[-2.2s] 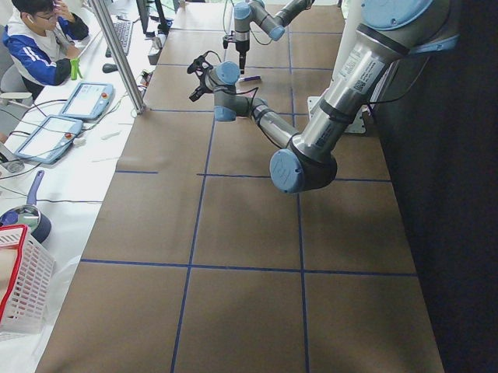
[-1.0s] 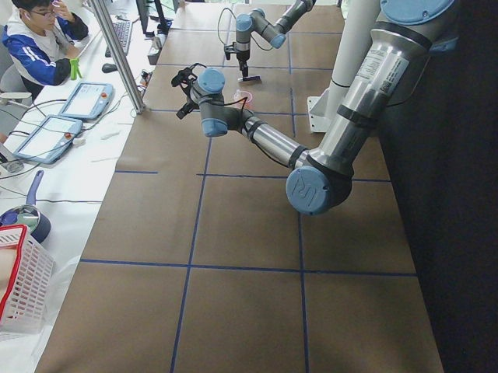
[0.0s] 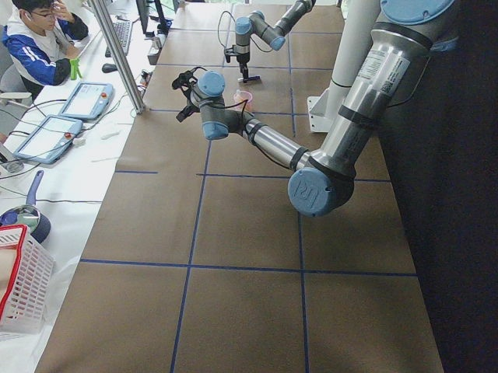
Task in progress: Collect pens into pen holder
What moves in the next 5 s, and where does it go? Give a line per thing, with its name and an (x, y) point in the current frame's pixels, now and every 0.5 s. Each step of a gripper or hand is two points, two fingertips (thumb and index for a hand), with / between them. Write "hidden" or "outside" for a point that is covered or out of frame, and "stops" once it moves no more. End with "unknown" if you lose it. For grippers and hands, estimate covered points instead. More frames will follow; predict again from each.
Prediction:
purple pen: (249, 78) (249, 78) (248, 77) (244, 73) (236, 65) (238, 68) (239, 77) (240, 85) (242, 92) (244, 100) (245, 103)
robot's left gripper: (182, 119)/(198, 106) (183, 119)/(198, 107) (182, 119)/(198, 107) (182, 121)/(198, 108) (182, 123)/(198, 111) (183, 128)/(198, 115) (183, 135)/(198, 122) stops
robot's right gripper: (244, 83)/(241, 73) (244, 83)/(242, 75) (243, 81)/(242, 79) (238, 76)/(237, 75) (229, 65)/(229, 64) (230, 62)/(229, 62) (233, 74)/(232, 72) (233, 81)/(232, 80) (235, 87)/(234, 85) (239, 93)/(236, 87) (241, 87)/(235, 80)

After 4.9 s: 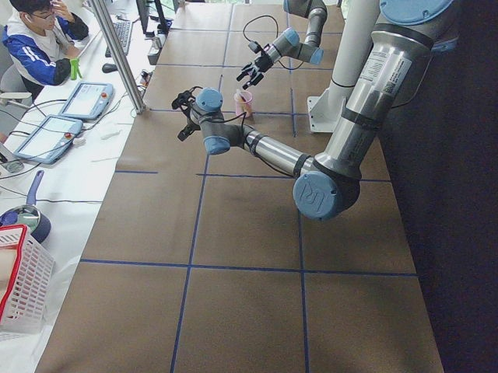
white stick with green handle: (87, 48) (87, 48) (87, 48) (87, 48) (87, 48) (87, 48) (86, 47) (83, 45) (72, 39) (61, 33) (60, 32)
hand on the left: (79, 51)/(79, 55) (79, 51)/(79, 55) (79, 51)/(79, 55) (79, 51)/(79, 55) (78, 52)/(79, 56) (77, 54)/(79, 59) (76, 56)/(79, 62) (74, 57)/(78, 63) (69, 53)/(77, 58) (64, 49)/(75, 53) (63, 48)/(73, 52)
hand on the right: (54, 10)/(52, 3) (54, 11)/(52, 4) (55, 11)/(53, 4) (57, 10)/(58, 4) (61, 13)/(63, 8) (70, 22)/(71, 22) (78, 30)/(78, 35) (82, 34)/(81, 41) (71, 22)/(69, 22) (61, 9)/(58, 4) (53, 8)/(48, 2)
robot's left gripper: (184, 138)/(199, 125) (179, 140)/(195, 126) (168, 155)/(182, 139) (154, 184)/(168, 165) (149, 230)/(161, 204) (172, 276)/(180, 245) (188, 284)/(195, 255) (206, 272)/(213, 244) (217, 273)/(222, 245) stops
robot's right gripper: (241, 88)/(236, 81) (235, 79)/(230, 72) (226, 61)/(223, 53) (225, 35)/(224, 27) (234, 15)/(232, 8) (249, 6)/(245, 0) (254, 7)/(250, 1) (253, 5)/outside (252, 3)/outside stops

